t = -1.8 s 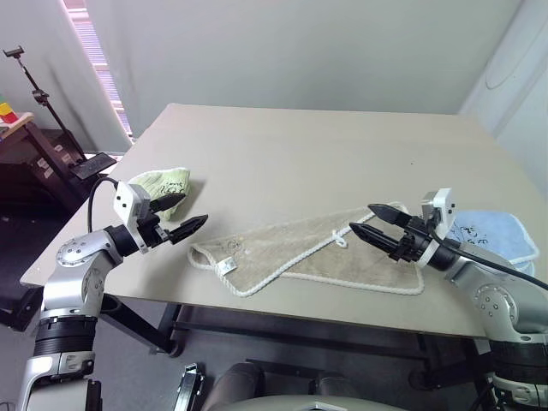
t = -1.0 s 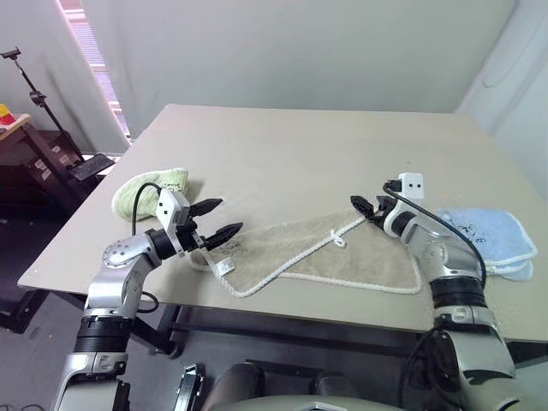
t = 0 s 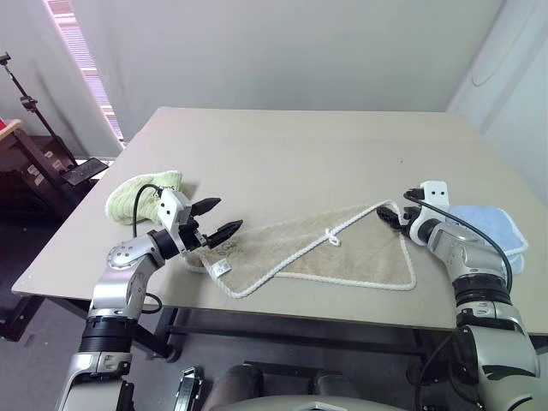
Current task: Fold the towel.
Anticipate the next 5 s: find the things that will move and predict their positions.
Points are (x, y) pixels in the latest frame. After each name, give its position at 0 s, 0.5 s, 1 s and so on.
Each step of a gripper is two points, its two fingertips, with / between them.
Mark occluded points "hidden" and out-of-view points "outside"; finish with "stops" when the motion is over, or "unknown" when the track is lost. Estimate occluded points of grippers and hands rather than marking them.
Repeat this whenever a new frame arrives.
beige towel with white trim: (313, 251) (312, 250) (311, 249) (321, 241) (327, 218) (328, 206) (329, 206) (329, 205) (328, 205) (314, 192) (306, 177)
left gripper: (221, 199)/(243, 221) (220, 199)/(242, 220) (215, 201)/(238, 222) (219, 225)/(237, 253) (226, 243)/(242, 273) (239, 246)/(253, 279) (259, 256)/(265, 294) (265, 271)/(268, 292) (261, 274)/(264, 280) (218, 201)/(220, 205) (193, 142)/(195, 145)
right gripper: (377, 209)/(399, 208) (374, 209)/(389, 204) (374, 205)/(379, 200) (382, 179)/(386, 177) (386, 137)/(391, 134) (382, 117)/(387, 115) (379, 119)/(384, 117) (380, 120)/(385, 117) (380, 120)/(385, 117) (401, 123)/(405, 121) (416, 126)/(421, 124)

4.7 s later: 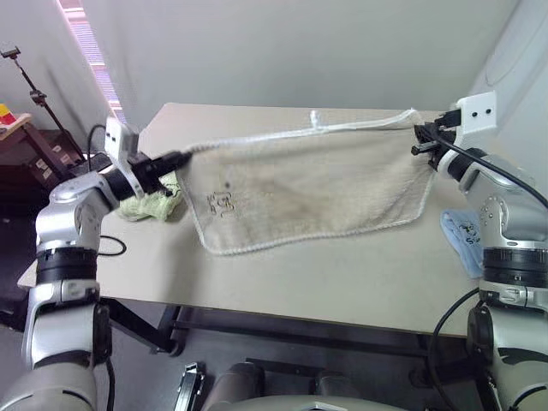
beige towel with white trim: (304, 184) (308, 172) (312, 159) (310, 213) (295, 236) (291, 245) (293, 248) (293, 249) (293, 248) (298, 241) (302, 170)
left gripper: (190, 153)/(192, 157) (195, 135)/(198, 138) (200, 116)/(204, 119) (186, 172)/(189, 175) (183, 170)/(187, 173) (186, 178)/(190, 181) (188, 180)/(191, 183) (188, 183)/(192, 186) (188, 184)/(192, 187) (187, 182)/(190, 185) (190, 127)/(193, 129)
right gripper: (414, 126)/(418, 124) (417, 127)/(423, 125) (420, 128)/(428, 125) (414, 182)/(424, 182) (385, 227)/(391, 224) (370, 268)/(377, 260) (360, 255)/(370, 239) (360, 268)/(365, 250) (359, 262)/(360, 257) (364, 212)/(368, 207) (408, 122)/(414, 119)

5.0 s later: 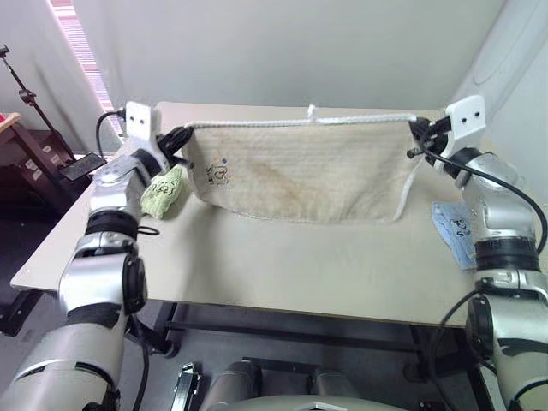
beige towel with white trim: (302, 170) (294, 171) (288, 205) (282, 244) (280, 251) stops
left gripper: (190, 127)/(193, 129) (195, 133)/(199, 136) (175, 175)/(178, 177) (165, 233)/(168, 236) (166, 224)/(170, 227) (175, 212)/(178, 215) (172, 208)/(190, 218) (175, 198)/(195, 212) (202, 216)/(219, 237) (220, 218)/(235, 241) (222, 222)/(237, 243)
right gripper: (408, 122)/(414, 119) (394, 147)/(399, 144) (393, 206)/(399, 203) (398, 258)/(404, 253) (383, 244)/(389, 240) (364, 233)/(369, 230) (353, 230)/(368, 220) (366, 214)/(385, 212) (384, 254)/(392, 265) (372, 268)/(378, 285) (373, 257)/(380, 275)

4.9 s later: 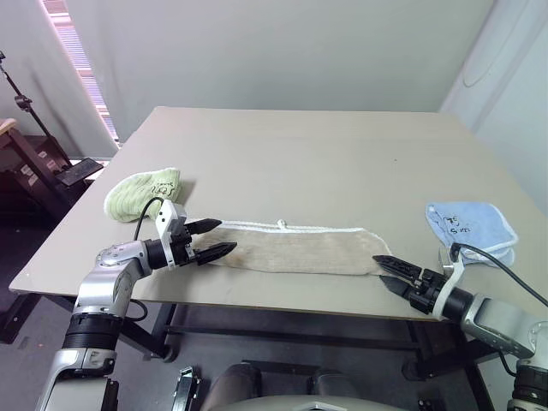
beige towel with white trim: (277, 249) (277, 249) (327, 260) (343, 261) (326, 259) (309, 258) (309, 259) (308, 259) stops
left gripper: (222, 222)/(237, 243) (221, 222)/(236, 243) (220, 222)/(236, 243) (220, 220)/(236, 242) (220, 220)/(236, 242) (219, 224)/(235, 246) (217, 225)/(233, 246) (272, 194)/(277, 201) (325, 225)/(328, 228) (332, 262)/(335, 265) (314, 228)/(321, 251)
right gripper: (372, 257)/(379, 276) (374, 257)/(383, 272) (432, 275)/(438, 285) (444, 261)/(450, 268) (388, 256)/(394, 262) (334, 269)/(339, 270) (328, 265)/(338, 255) (351, 221)/(356, 215) (346, 237)/(350, 234) (339, 253)/(343, 251) (338, 235)/(350, 223)

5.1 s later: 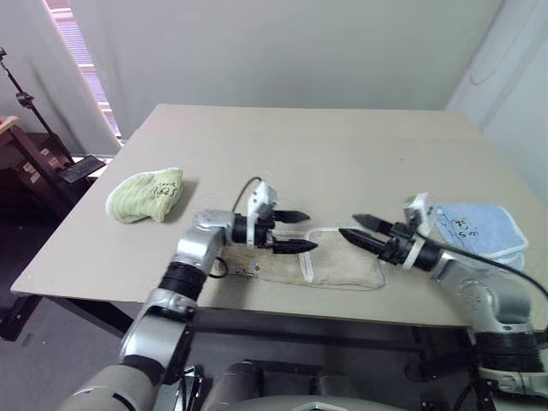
beige towel with white trim: (304, 259) (304, 259) (304, 259) (304, 259) (306, 259) (307, 256) (314, 252) (332, 249) (341, 254) stops
left gripper: (310, 218)/(318, 246) (226, 207)/(230, 205) (221, 262)/(230, 250) (227, 272)/(236, 253) (235, 265)/(241, 246) (234, 249)/(239, 238) (252, 226)/(256, 222) (306, 218)/(309, 216) (360, 256)/(362, 259) (361, 265)/(371, 276) (316, 179)/(327, 211)
right gripper: (338, 229)/(352, 216) (323, 210)/(337, 195) (316, 213)/(330, 202) (317, 212)/(333, 202) (320, 212)/(338, 204) (334, 232)/(351, 219) (352, 248)/(369, 233) (370, 254)/(389, 239) (394, 265)/(418, 252) (394, 262)/(419, 249) (377, 216)/(400, 196)

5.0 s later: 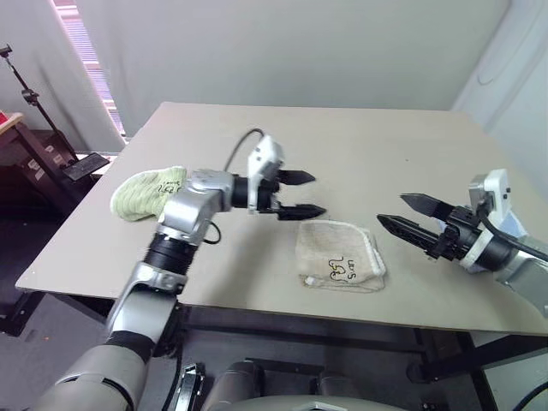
beige towel with white trim: (340, 256) (340, 256) (340, 256) (339, 259) (337, 257) (337, 257) (337, 257) (321, 252) (359, 222) (407, 186) (460, 175)
left gripper: (316, 179)/(327, 211) (291, 192)/(294, 194) (327, 245)/(330, 248) (330, 254)/(332, 258) (293, 214)/(300, 243) (274, 236)/(281, 264) (273, 242)/(280, 269) (273, 241)/(281, 269) (273, 238)/(281, 265) (274, 234)/(282, 259) (277, 231)/(286, 256)
right gripper: (377, 216)/(400, 196) (366, 213)/(370, 210) (340, 242)/(343, 240) (338, 256)/(342, 253) (369, 237)/(384, 231) (362, 255)/(375, 265) (362, 257)/(375, 268) (332, 247)/(339, 253) (370, 220)/(376, 225) (419, 185)/(423, 191) (471, 174)/(474, 180)

